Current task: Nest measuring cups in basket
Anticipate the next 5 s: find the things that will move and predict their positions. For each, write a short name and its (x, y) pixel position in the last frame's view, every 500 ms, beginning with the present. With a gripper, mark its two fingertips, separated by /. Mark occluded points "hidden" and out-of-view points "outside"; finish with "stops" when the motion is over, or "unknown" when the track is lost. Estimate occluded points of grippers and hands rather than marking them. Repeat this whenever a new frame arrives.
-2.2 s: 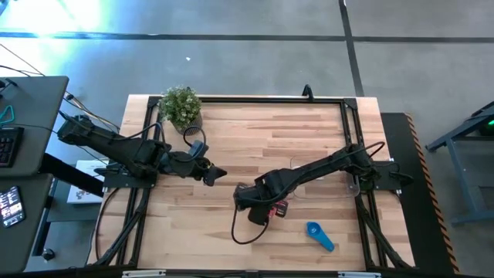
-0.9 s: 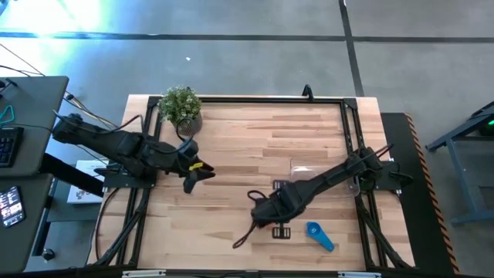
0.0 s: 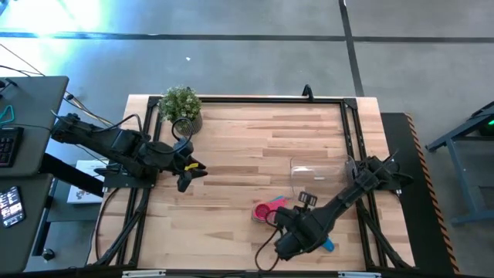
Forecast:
robot's right gripper: (294, 219)/(295, 216) (294, 209)/(296, 205) (305, 191)/(307, 188) (288, 210)/(289, 208) (280, 218)/(281, 215) (276, 212)/(278, 209) (276, 218)/(277, 215) (305, 214)/(307, 212) (324, 224)/(326, 222) (319, 231)/(322, 228) (317, 226)/(320, 221)

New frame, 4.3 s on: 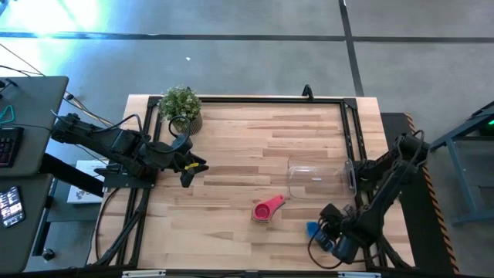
blue measuring cup: (319, 236) (320, 236) (321, 236) (321, 236) (311, 220) (285, 190) (261, 176) (255, 191) (261, 205) (266, 208) (269, 209)
robot's right gripper: (323, 228)/(326, 226) (317, 228)/(321, 223) (317, 226)/(319, 223) (317, 231)/(317, 230) (308, 215)/(308, 215) (272, 188)/(272, 188) (245, 162)/(245, 162) (243, 189)/(243, 189) (248, 205)/(248, 205) (259, 208)/(259, 208) (260, 208)/(260, 208)

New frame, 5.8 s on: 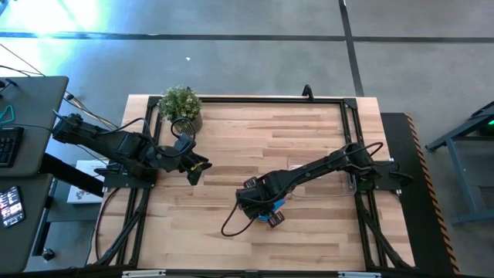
robot's left gripper: (209, 160)/(212, 164) (209, 160)/(212, 164) (208, 161)/(211, 165) (208, 161)/(210, 166) (206, 164)/(208, 169) (193, 161)/(195, 167) (186, 156)/(185, 162) (184, 162)/(182, 168) (192, 172)/(190, 178) stops
robot's right gripper: (259, 210)/(258, 207) (257, 208)/(255, 205) (264, 200)/(262, 196) (263, 192)/(263, 188) (270, 173)/(271, 168) (281, 156)/(282, 152) (291, 158)/(293, 155) (289, 159)/(291, 155) (289, 160)/(290, 157) (289, 162)/(290, 158) (285, 164)/(286, 155)

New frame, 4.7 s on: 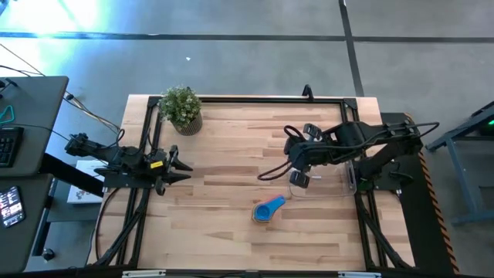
robot's right gripper: (288, 160)/(289, 156) (284, 166)/(283, 153) (288, 179)/(283, 164) (280, 195)/(272, 183) (276, 208)/(267, 194) (276, 212)/(268, 199) (277, 213)/(269, 200) (276, 212)/(270, 202) (275, 211)/(272, 204) (273, 213)/(270, 205) (272, 215)/(267, 205)

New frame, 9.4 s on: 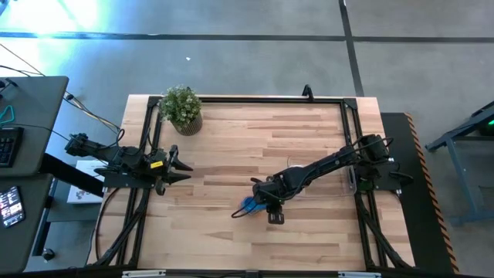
blue measuring cup: (258, 204) (257, 204) (257, 204) (256, 204) (256, 204) (255, 203) (254, 202) (253, 200) (251, 198) stops
pink measuring cup: (258, 204) (257, 204) (257, 204) (256, 204) (256, 204) (255, 203) (254, 202) (253, 200) (251, 198) stops
nested measuring cups with tan rim: (256, 205) (256, 205) (255, 205) (255, 205) (254, 205) (253, 205) (252, 203) (252, 202) (249, 198) stops
robot's right gripper: (268, 211)/(268, 206) (267, 211)/(266, 203) (265, 213)/(264, 204) (264, 214)/(262, 201) (263, 213)/(261, 200) (263, 210)/(262, 203) (263, 210)/(264, 204) (262, 209)/(263, 204) (259, 207)/(261, 201) stops

